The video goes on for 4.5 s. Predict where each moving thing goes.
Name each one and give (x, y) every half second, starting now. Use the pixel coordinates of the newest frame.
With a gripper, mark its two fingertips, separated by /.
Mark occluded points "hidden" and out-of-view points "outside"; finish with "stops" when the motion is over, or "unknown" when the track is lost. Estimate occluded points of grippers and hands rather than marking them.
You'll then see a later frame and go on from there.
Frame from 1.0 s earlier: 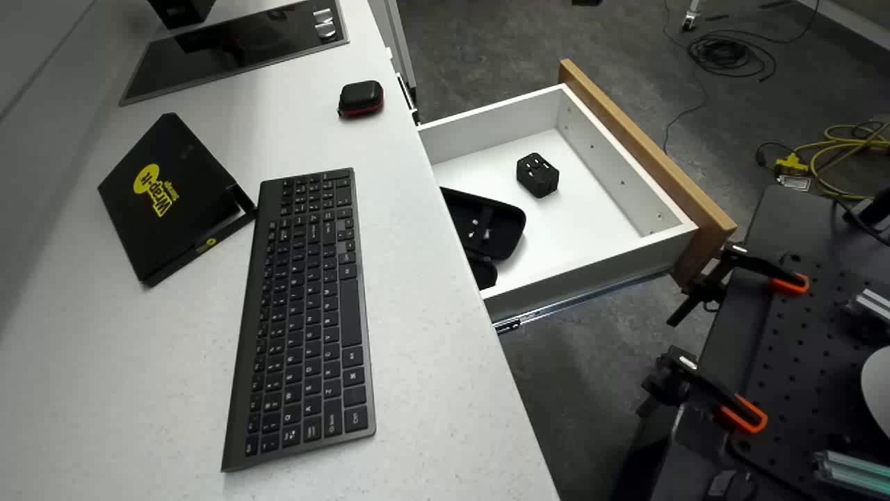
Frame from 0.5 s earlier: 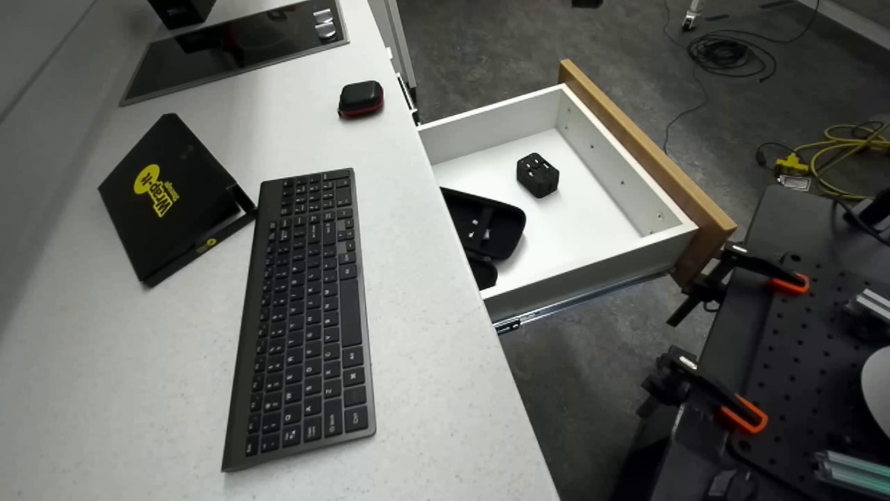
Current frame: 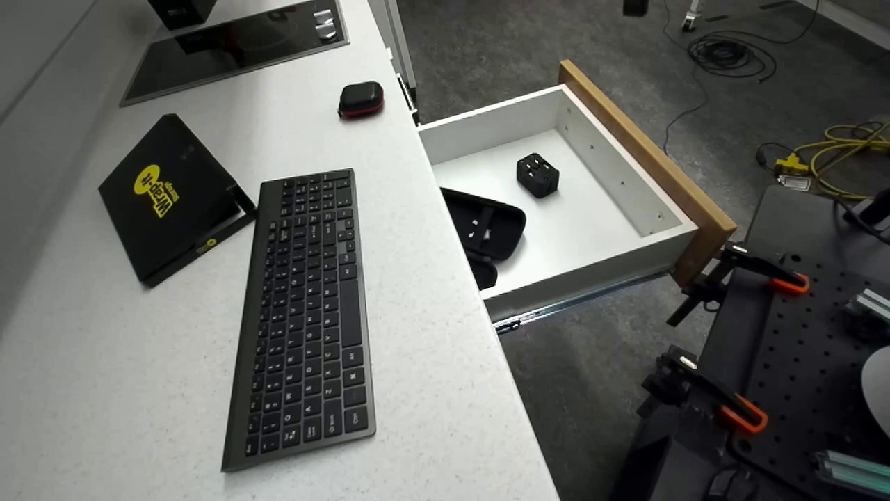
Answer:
white drawer with wooden front: (545, 199) (545, 199) (545, 199) (543, 200) (531, 204) (464, 225) (404, 245) hidden hidden hidden
black cube travel adapter: (537, 174) (537, 174) (537, 174) (535, 175) (525, 179) (462, 198) hidden hidden hidden hidden
robot gripper: (634, 15)/(690, 0) (671, 70)/(724, 36) (676, 93)/(729, 61) (661, 102)/(714, 73) (629, 139)/(681, 119) (567, 180)/(615, 160) (519, 205)/(566, 184) (495, 216)/(541, 195) (478, 224)/(523, 202) (462, 231)/(506, 209)

